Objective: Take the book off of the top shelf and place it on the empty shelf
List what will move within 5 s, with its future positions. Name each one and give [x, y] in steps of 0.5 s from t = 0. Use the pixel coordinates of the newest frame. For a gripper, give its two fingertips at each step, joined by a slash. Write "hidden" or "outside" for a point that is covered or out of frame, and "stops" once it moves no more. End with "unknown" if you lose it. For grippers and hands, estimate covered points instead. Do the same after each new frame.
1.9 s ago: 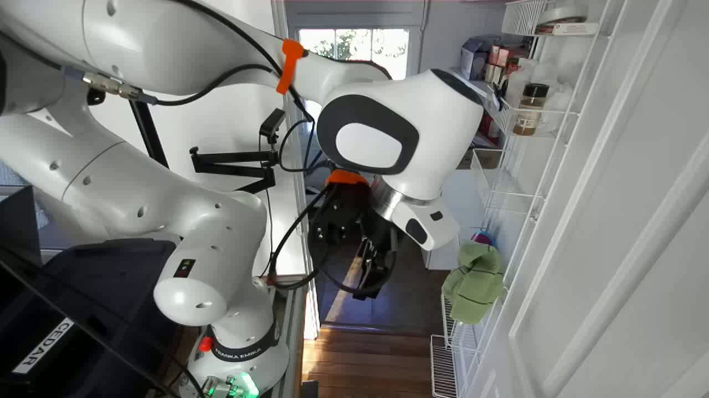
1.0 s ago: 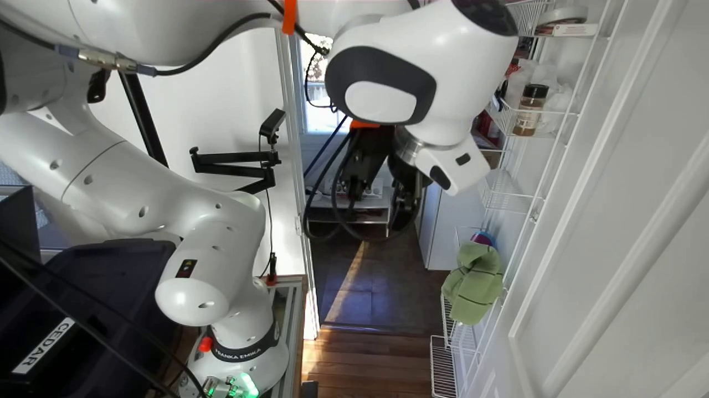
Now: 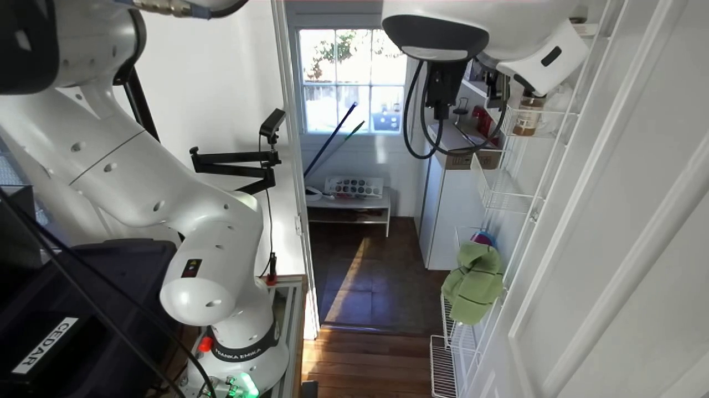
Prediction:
gripper: [494, 94]/[497, 44] [499, 94]/[502, 43] [528, 68]/[531, 13] [558, 54]/[560, 6] [573, 39]/[574, 20] [580, 27]/[581, 14] [585, 28]/[586, 14] [596, 26]/[597, 11] [628, 19]/[631, 2] [562, 64]/[566, 49] [504, 131]/[507, 119]

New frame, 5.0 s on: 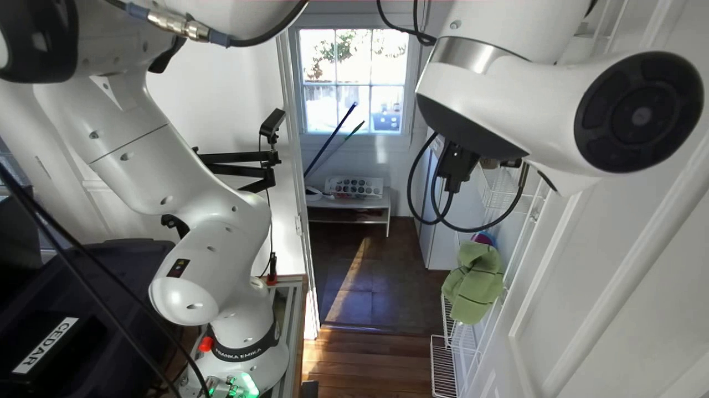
small book: hidden hidden hidden hidden [490, 214] [494, 214] [501, 212] [508, 211] [509, 208] stops
gripper: [504, 131]/[507, 119] [498, 149]/[501, 138] [488, 198]/[492, 189] [486, 220]/[490, 212] [485, 225]/[489, 218] [491, 222]/[494, 214] [500, 222]/[502, 214] [513, 221]/[514, 213] [507, 218]/[508, 211] [503, 212]/[505, 206] [501, 214]/[505, 199]

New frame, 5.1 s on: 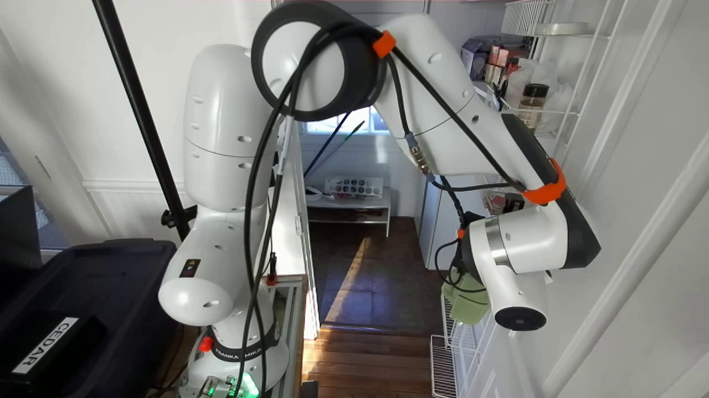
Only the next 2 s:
gripper: [501, 217]/[507, 197] [507, 213]/[510, 202] [508, 223]/[516, 198] [515, 233]/[527, 202] [522, 241]/[536, 205]

